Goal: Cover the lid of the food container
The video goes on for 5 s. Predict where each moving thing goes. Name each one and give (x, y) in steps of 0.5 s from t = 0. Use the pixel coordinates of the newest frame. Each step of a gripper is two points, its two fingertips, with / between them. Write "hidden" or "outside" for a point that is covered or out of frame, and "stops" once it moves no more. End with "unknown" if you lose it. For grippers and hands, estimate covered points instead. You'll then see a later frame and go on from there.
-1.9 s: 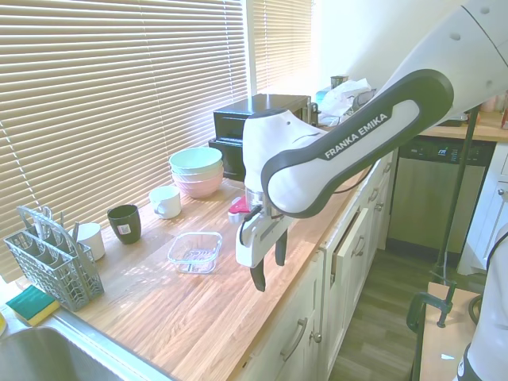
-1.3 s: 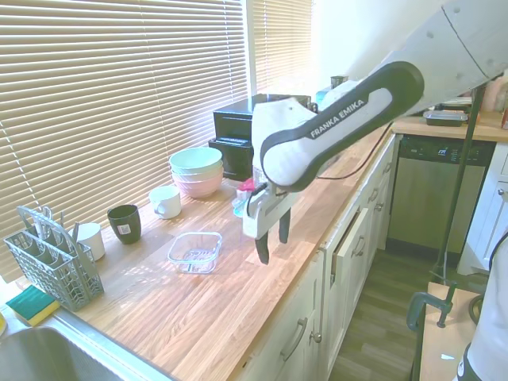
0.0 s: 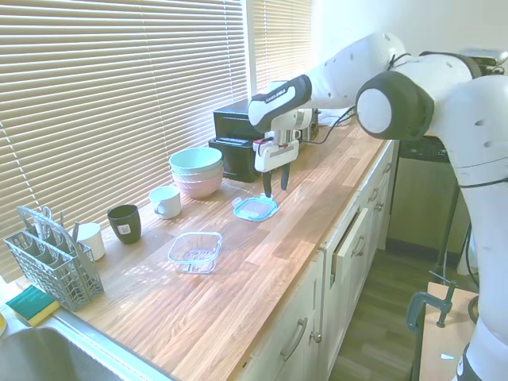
clear lid with blue rim: (256, 208) (256, 208) (256, 208) (256, 208) (256, 208) (255, 208) (254, 210) (251, 210) (245, 211) (244, 202) (238, 196)
robot gripper: (268, 197)/(284, 190) (267, 196)/(282, 190) (259, 195)/(274, 190) (256, 199)/(271, 195) (251, 202)/(266, 195) (251, 202)/(265, 195) (255, 202)/(263, 197) (256, 202)/(260, 198) (250, 200)/(254, 197) (246, 183)/(249, 180) (233, 175)/(236, 173)

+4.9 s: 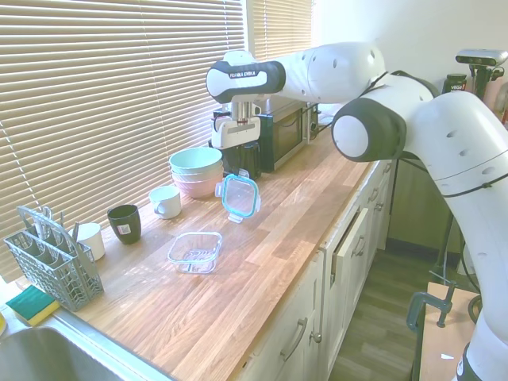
clear lid with blue rim: (240, 196) (231, 196) (214, 198) (208, 201) (201, 202) (199, 199) (201, 199) (199, 202) (197, 206) (195, 209) (189, 216)
robot gripper: (235, 175)/(238, 173) (227, 175)/(230, 172) (211, 177)/(214, 175) (203, 180)/(205, 178) (195, 180)/(197, 178) (192, 178)/(195, 176) (194, 177)/(197, 175) (193, 181)/(195, 179) (191, 186)/(193, 183) (188, 189)/(190, 187) (182, 198)/(184, 195)

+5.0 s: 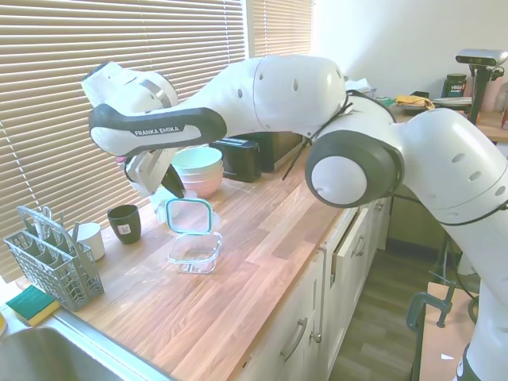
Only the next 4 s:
clear lid with blue rim: (189, 216) (191, 226) (193, 236) (191, 243) (193, 245) stops
robot gripper: (182, 198)/(184, 195) (178, 221)/(180, 218) (174, 245)/(175, 240) (180, 259)/(182, 254) (183, 264)/(185, 258) (184, 268)/(187, 261) (181, 271)/(185, 259) (177, 267)/(190, 243) (200, 249)/(221, 224)

